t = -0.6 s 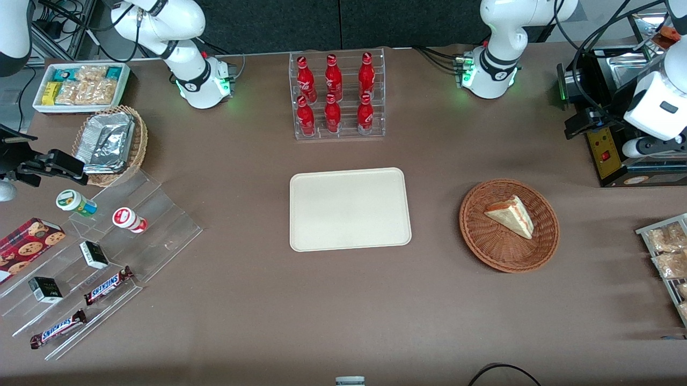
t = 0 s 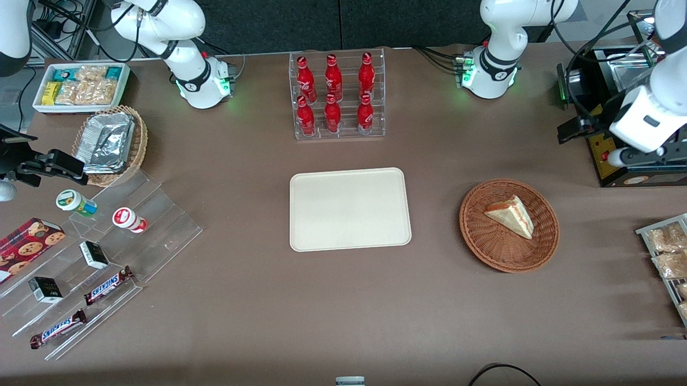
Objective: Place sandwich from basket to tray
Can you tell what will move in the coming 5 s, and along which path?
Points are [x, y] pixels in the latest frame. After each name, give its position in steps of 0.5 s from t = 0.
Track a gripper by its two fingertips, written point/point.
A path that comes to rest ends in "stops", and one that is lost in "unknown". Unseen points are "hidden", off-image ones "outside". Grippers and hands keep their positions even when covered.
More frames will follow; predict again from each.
wedge sandwich: [512, 216] [512, 216] [512, 216] [512, 216] [512, 216] [512, 215] [508, 214] [485, 211] [437, 208] [407, 206] [377, 204]
gripper: [562, 140]/[604, 134] [541, 175]/[577, 167] [527, 201]/[552, 182] [516, 220]/[533, 198] [509, 222]/[524, 199] [508, 214]/[515, 200] [508, 207]/[512, 203] [486, 200]/[490, 197] [425, 192]/[430, 191] [382, 193]/[387, 192] [363, 194]/[368, 193]

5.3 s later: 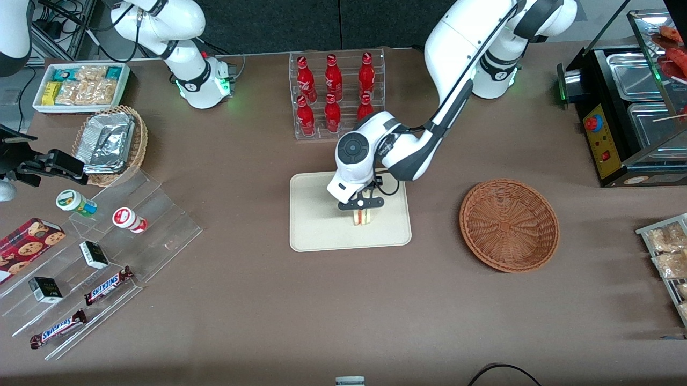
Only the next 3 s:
gripper: [359, 192]/[363, 191] [352, 194]/[371, 192] [347, 195]/[375, 192] [369, 202]/[400, 195] [425, 222]/[457, 212] [469, 224]/[502, 214] [538, 177]/[576, 175]

